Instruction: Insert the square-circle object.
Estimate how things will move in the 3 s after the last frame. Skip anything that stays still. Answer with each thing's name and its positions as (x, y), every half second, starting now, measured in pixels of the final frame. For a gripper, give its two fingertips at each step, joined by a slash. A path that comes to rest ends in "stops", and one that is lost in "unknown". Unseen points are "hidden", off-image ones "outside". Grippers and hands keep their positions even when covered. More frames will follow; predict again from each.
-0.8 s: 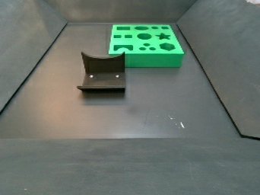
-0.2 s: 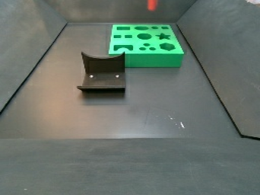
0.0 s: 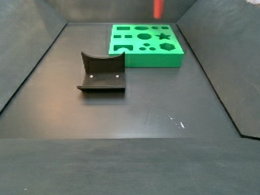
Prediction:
red square-circle peg: (159, 3) (163, 5) (164, 6) (162, 8) (162, 11) (161, 15) (164, 22)
robot gripper: outside outside (166, 2)/(163, 0) (163, 5)/(162, 3) (161, 10)/(162, 8) (160, 13)/(161, 10) (163, 19)/(164, 17)

